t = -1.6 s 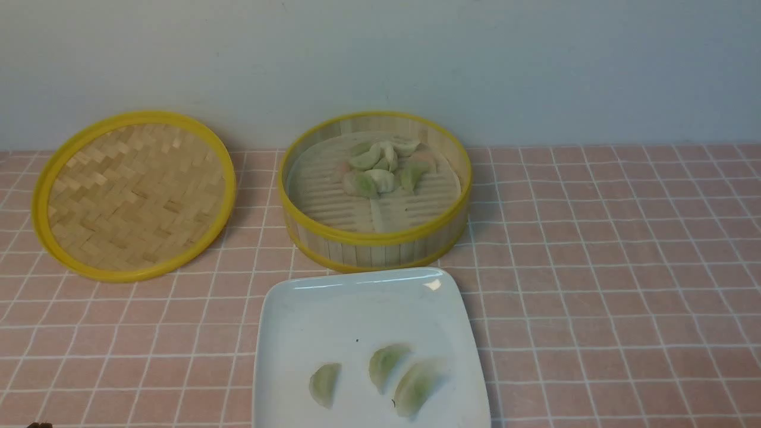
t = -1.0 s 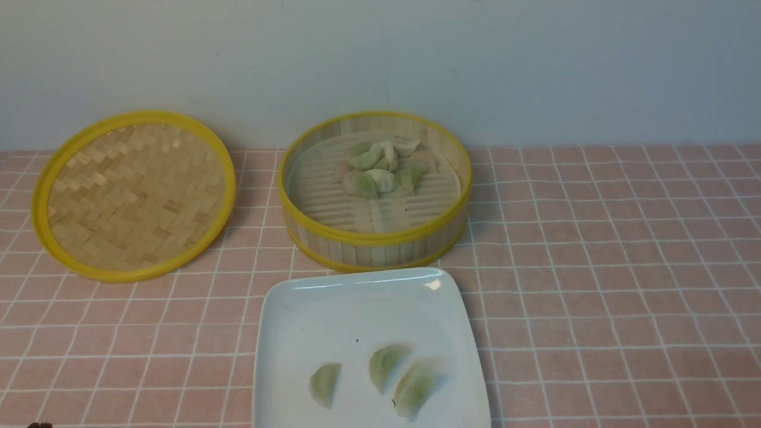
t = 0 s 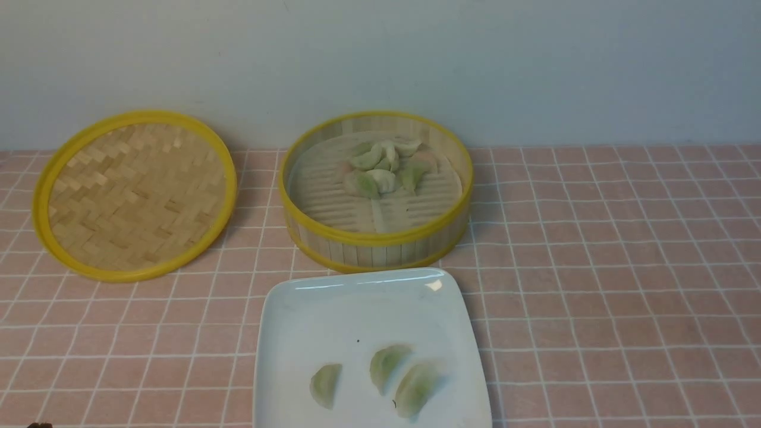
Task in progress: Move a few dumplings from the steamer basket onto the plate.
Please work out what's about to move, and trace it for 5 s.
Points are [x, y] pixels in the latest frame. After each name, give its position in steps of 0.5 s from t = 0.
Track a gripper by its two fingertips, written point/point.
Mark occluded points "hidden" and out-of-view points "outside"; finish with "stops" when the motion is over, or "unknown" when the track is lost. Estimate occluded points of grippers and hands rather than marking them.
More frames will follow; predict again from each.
green dumpling: [411, 176] [411, 176] [411, 176] [411, 176] hidden hidden [413, 174] [421, 233] [414, 365] [413, 372] [413, 372]
robot's right gripper: outside [674, 131]/[674, 131] [462, 97]/[462, 97] [415, 160]/[423, 158] [398, 187]/[431, 173] [405, 190]/[423, 181] [415, 150]/[418, 148] [434, 256]/[438, 255] [414, 274]/[440, 256] [431, 133]/[445, 119] [416, 163]/[427, 149]

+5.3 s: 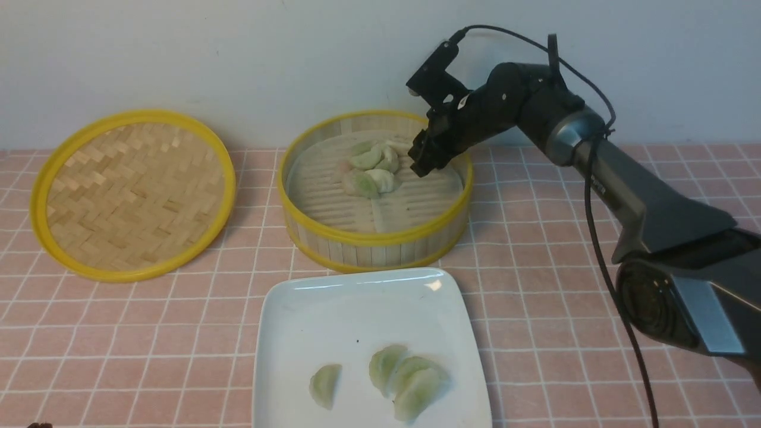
pale pinkish dumpling: [423, 160] [423, 160] [433, 134] hidden [396, 311] [418, 314] [435, 327] [436, 335] stops
robot's right gripper: [414, 155]/[426, 140] [417, 163]/[424, 155] [423, 118]/[432, 112] outside [401, 285]/[412, 278] [380, 307]/[417, 284] [612, 122]/[614, 121] outside outside outside outside

